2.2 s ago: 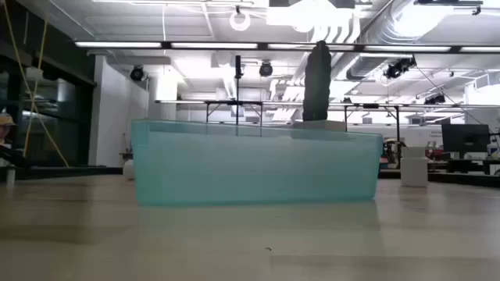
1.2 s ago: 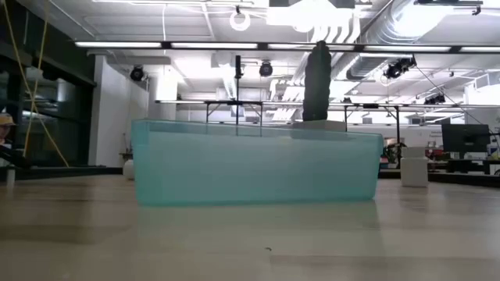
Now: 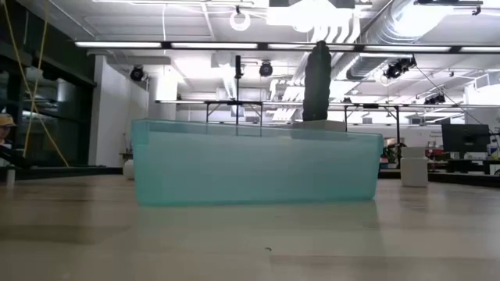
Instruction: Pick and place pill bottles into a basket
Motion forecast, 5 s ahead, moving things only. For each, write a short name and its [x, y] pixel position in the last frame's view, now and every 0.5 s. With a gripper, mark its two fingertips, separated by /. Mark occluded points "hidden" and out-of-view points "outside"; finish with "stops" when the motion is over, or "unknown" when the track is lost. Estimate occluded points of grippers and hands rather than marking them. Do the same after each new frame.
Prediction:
robot's right gripper: outside outside outside outside outside outside outside outside outside/[347, 14] [388, 39]/[403, 44] [396, 75]/[420, 76]

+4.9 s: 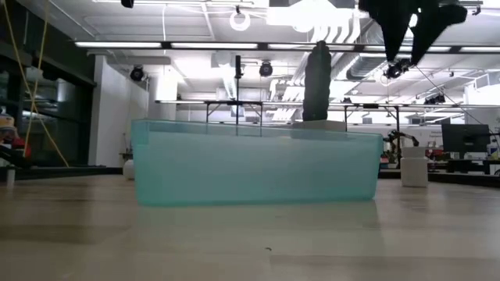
white pill bottle: [414, 167] [414, 167] [414, 167] [414, 167] [414, 167] [414, 167] [414, 167] [409, 162] [378, 133] [351, 88] [327, 54]
robot's right gripper: [392, 63]/[414, 66] [386, 104]/[409, 103] [383, 123]/[407, 125] [392, 148]/[417, 149] [398, 168]/[424, 169] [399, 169]/[422, 169] [402, 169]/[418, 169] [403, 168]/[419, 169] [368, 132]/[382, 136] [341, 85]/[354, 92] [322, 53]/[335, 65]

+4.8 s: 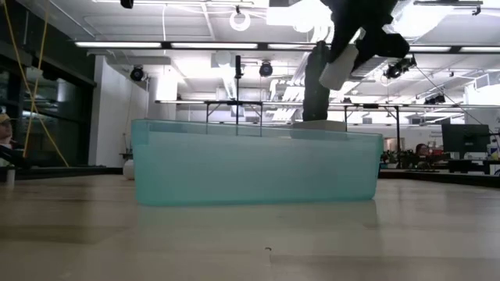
white pill bottle: [339, 67] [310, 35] [280, 11] [264, 13] [272, 43] [279, 75] [283, 104] [285, 127] [283, 139] [284, 151] hidden
robot's right gripper: [331, 64]/[344, 74] [301, 29]/[313, 44] [272, 2]/[282, 21] outside/[260, 14] [262, 37]/[277, 48] [271, 73]/[285, 79] [276, 101]/[290, 104] [278, 124]/[290, 124] [277, 135]/[289, 134] [280, 147]/[292, 145] [272, 149]/[284, 147]

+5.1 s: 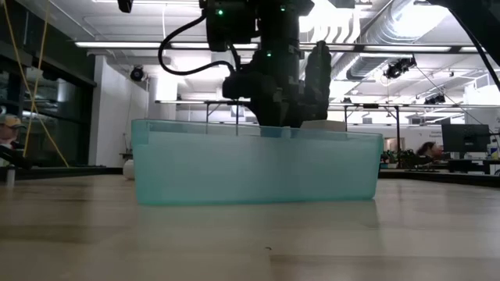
robot's right gripper: [273, 149]/[285, 147] [270, 149]/[287, 146] [271, 149]/[288, 146] [259, 127]/[277, 127] [261, 64]/[276, 68] [304, 16]/[317, 24] [420, 55]/[443, 62] outside outside outside outside

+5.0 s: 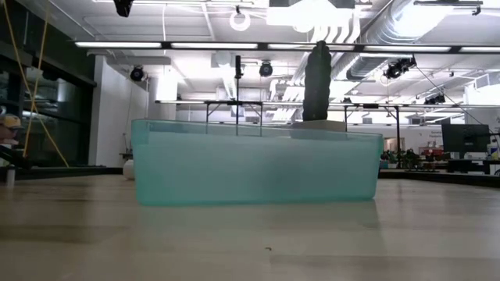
white pill bottle: hidden hidden hidden hidden hidden hidden [327, 52] [282, 21] hidden hidden hidden
robot's right gripper: outside outside outside outside outside outside [348, 61]/[359, 77] [267, 11]/[276, 28] outside outside outside

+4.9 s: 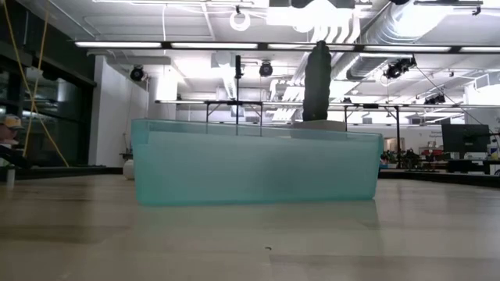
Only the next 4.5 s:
robot's right gripper: outside outside outside outside outside outside outside outside/[283, 7] outside [392, 8]/[392, 9]

